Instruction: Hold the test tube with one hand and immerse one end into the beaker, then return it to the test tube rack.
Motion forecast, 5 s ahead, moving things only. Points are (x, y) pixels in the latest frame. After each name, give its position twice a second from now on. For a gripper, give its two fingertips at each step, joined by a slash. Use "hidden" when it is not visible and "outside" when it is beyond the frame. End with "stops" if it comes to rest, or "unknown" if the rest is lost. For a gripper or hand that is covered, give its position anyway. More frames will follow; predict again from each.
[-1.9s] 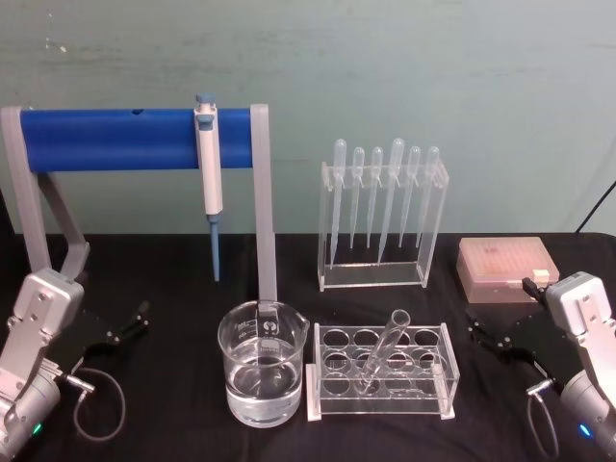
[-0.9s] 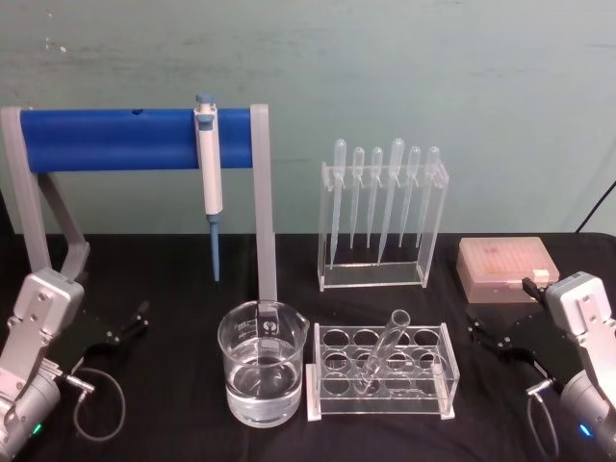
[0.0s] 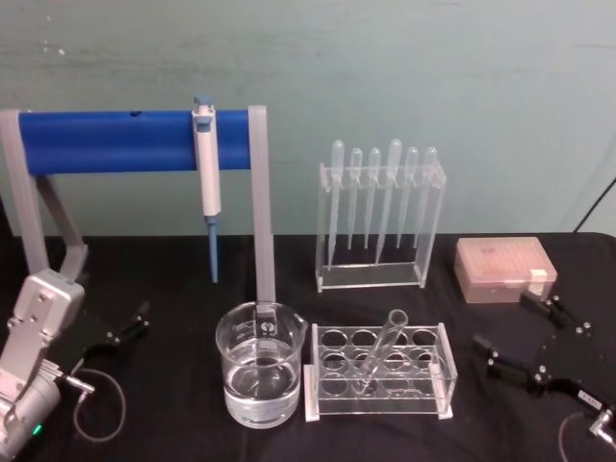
glass test tube: (381, 351) (381, 351) (381, 351) (381, 351) (381, 351) (381, 351) (382, 350) (384, 347) (386, 329) (388, 301) (389, 278)
robot's right gripper: (477, 342)/(522, 299) (440, 371)/(476, 319) (398, 385)/(428, 328) (375, 366)/(404, 312) (360, 358)/(390, 305) (358, 356)/(386, 306) (365, 343)/(380, 316) (372, 334)/(379, 321) (373, 320)/(380, 307) (375, 265)/(382, 253) (374, 248)/(381, 236)

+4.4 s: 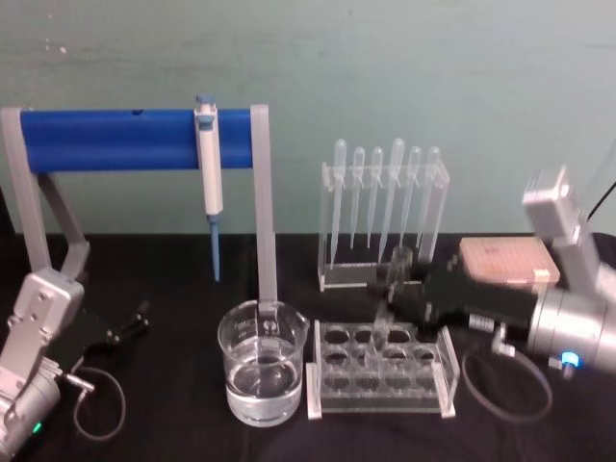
glass test tube: (388, 306) (388, 283) (388, 269) (388, 270) (388, 270) (388, 270) (388, 270) (388, 270) (388, 268) (340, 271) (292, 275)
robot's right gripper: (373, 279)/(380, 267) (375, 249)/(382, 238) (373, 247)/(380, 235) (372, 248)/(379, 236) (372, 248)/(380, 237) (372, 249)/(379, 237) (372, 249)/(379, 237) (372, 248)/(379, 237) (373, 240)/(380, 229) (267, 199)/(272, 186) (258, 242)/(264, 229)

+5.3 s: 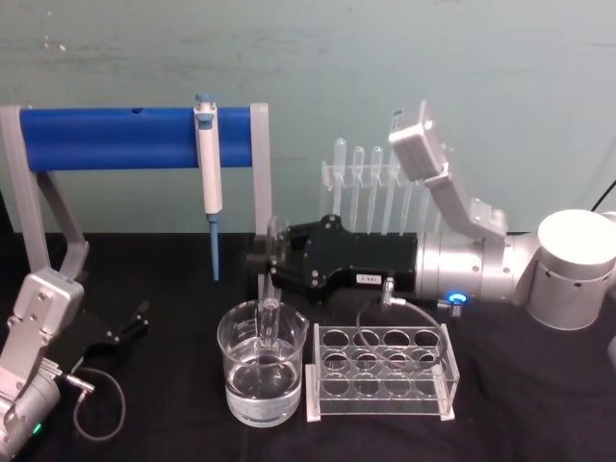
glass test tube: (273, 283) (273, 304) (273, 315) (270, 320) (267, 329) stops
robot's right gripper: (253, 267)/(258, 253) (253, 290)/(258, 275) (254, 301)/(259, 287) (251, 306)/(256, 291) (247, 317)/(253, 302) stops

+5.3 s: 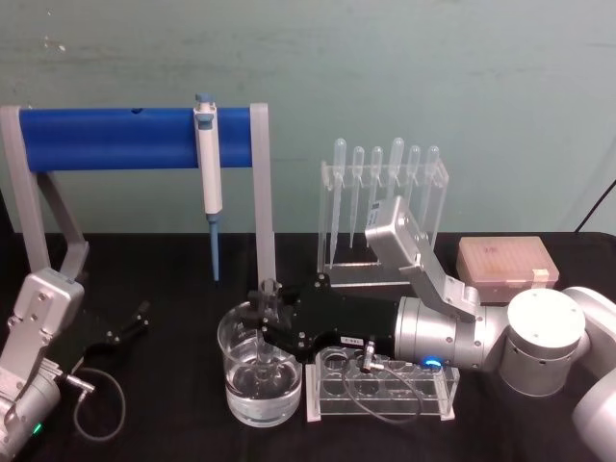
glass test tube: (267, 330) (267, 330) (268, 326) (272, 310) (289, 280) (325, 272) (369, 297) (390, 315) (392, 320) (390, 320) (388, 326)
robot's right gripper: (247, 317)/(252, 302) (247, 317)/(252, 302) (246, 316)/(251, 302) (252, 293)/(257, 278) (265, 263)/(271, 247) (307, 247)/(314, 231) (361, 284)/(368, 268) (373, 301)/(380, 285) (379, 308)/(385, 292) (374, 303)/(381, 288) (372, 308)/(379, 294)

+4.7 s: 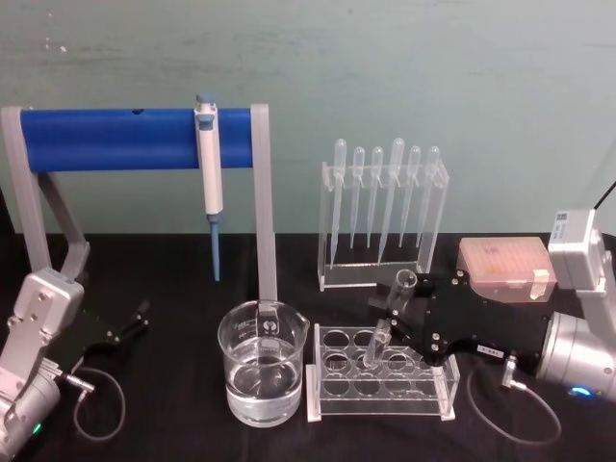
glass test tube: (389, 320) (387, 330) (385, 340) (385, 347) (382, 350) (377, 352) stops
robot's right gripper: (373, 305)/(380, 290) (372, 313)/(379, 298) (371, 331)/(377, 316) (373, 335)/(379, 321) (373, 340)/(379, 326) (374, 343)/(380, 329) (366, 355)/(383, 315) (363, 336)/(393, 270) (430, 261)/(489, 227) (424, 285)/(481, 263) (423, 285)/(480, 262)

